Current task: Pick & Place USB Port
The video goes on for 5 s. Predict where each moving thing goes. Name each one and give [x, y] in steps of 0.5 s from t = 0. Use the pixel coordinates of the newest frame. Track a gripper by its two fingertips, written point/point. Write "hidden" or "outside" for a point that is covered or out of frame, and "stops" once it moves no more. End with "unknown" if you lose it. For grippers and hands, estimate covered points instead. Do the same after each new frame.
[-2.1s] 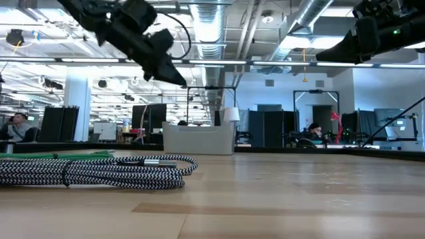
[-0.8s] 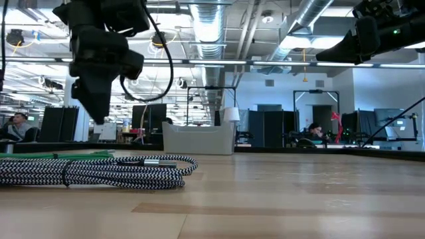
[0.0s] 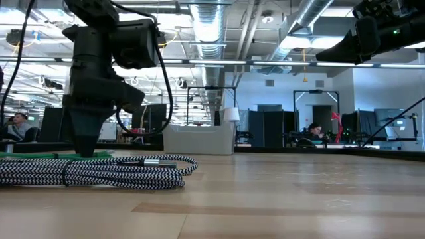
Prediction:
green coiled cable: [54, 157] [59, 155] [108, 119] [165, 78] [185, 83] [193, 111] [199, 119] [205, 118] hidden hidden hidden
robot's left gripper: [81, 161]/[84, 160] [87, 160]/[88, 160] [139, 111]/[139, 111] [187, 52]/[188, 52] [195, 67]/[195, 67] [204, 104]/[204, 104] [207, 106]/[208, 106] [206, 105]/[210, 105] [203, 105]/[208, 106] [194, 83]/[196, 82] [168, 69]/[168, 67]
robot's right gripper: [316, 58]/[317, 59] [316, 58]/[317, 59] [316, 58]/[317, 59] [316, 58]/[317, 59] [316, 58]/[317, 59] [316, 59]/[317, 60] [316, 59]/[317, 60] [316, 59]/[317, 60] [316, 59]/[317, 60] [316, 58]/[316, 59] [301, 32]/[299, 36]

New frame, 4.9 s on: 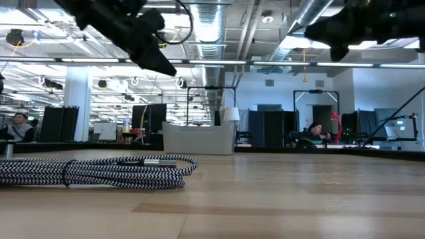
robot's left gripper: [174, 74]/[174, 73] [156, 49]/[153, 44] [134, 59]/[127, 50] [146, 64]/[136, 56] [109, 88]/[97, 78] [149, 41]/[139, 25] [165, 51]/[160, 39] [159, 97]/[154, 93] [162, 111]/[157, 109] [123, 107]/[114, 90] [92, 140]/[75, 123]
robot's right gripper: [306, 29]/[305, 33] [296, 9]/[293, 14] outside/[295, 3] stops

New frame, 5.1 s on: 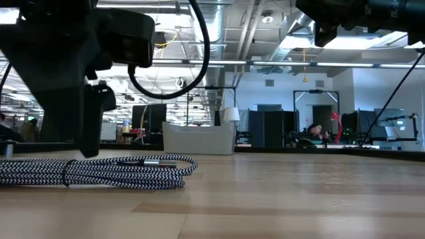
black-and-white braided USB cable: [94, 173] [95, 173] [98, 173] [99, 173] [97, 173] [166, 116] [215, 79] [222, 70] [221, 65] [219, 61] [218, 59]
robot's left gripper: [89, 147]/[69, 126] [74, 184]/[56, 169] [63, 186]/[39, 163] [56, 204]/[41, 193] [62, 191]/[59, 190] [178, 107]/[177, 106] [223, 77]/[223, 76] [229, 70]/[229, 69] [227, 75]/[227, 74] [219, 51]/[219, 51] [215, 54]/[215, 53]
robot's right gripper: outside/[297, 2] outside/[297, 2] outside/[297, 2] outside/[297, 2] outside/[297, 1] outside/[297, 3] [291, 21]/[288, 26] [251, 44]/[250, 49] [249, 56]/[249, 60] [256, 48]/[254, 57] [253, 48]/[251, 61]

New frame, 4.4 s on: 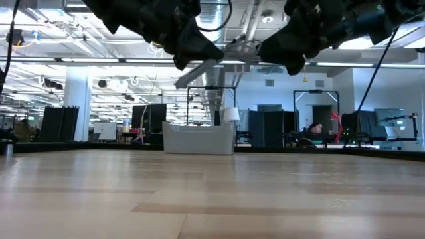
black-and-white braided USB cable: [220, 62] [218, 60] [216, 58] [214, 56] [214, 56] [224, 59] [275, 50] [319, 39] hidden hidden hidden
robot's left gripper: [221, 55]/[221, 54] [215, 53]/[215, 52] [215, 54]/[215, 53] [215, 53]/[215, 52] [215, 54]/[215, 51] [216, 55]/[216, 50] [206, 42]/[207, 36] [195, 38]/[195, 31] [192, 45]/[191, 38] stops
robot's right gripper: [258, 48]/[256, 56] [256, 56]/[254, 67] [248, 37]/[247, 49] [247, 40]/[246, 44] [246, 44]/[246, 44] [249, 48]/[249, 48] [300, 25]/[300, 25] [386, 0]/[386, 0] outside outside outside

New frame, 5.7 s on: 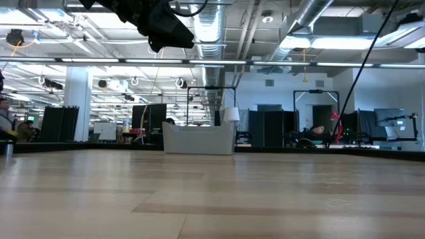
robot's left gripper: [192, 45]/[191, 38] [191, 38]/[189, 31] outside outside outside outside outside outside outside outside outside
robot's right gripper: outside outside [371, 25]/[364, 35] outside outside outside outside outside outside outside outside

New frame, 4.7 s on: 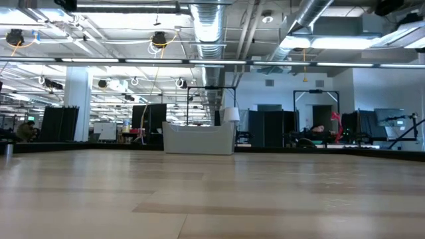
robot's left gripper: outside outside [92, 22]/[83, 17] [96, 47]/[88, 44] [97, 48]/[89, 44] [98, 57]/[91, 54] [100, 66]/[94, 64] [101, 77]/[95, 76] [100, 93]/[93, 92] [98, 103]/[91, 103] [97, 104]/[91, 104]
robot's right gripper: outside outside [377, 3]/[365, 10] [371, 21]/[360, 27] [371, 28]/[360, 34] [371, 37]/[359, 42] [369, 51]/[358, 56] stops

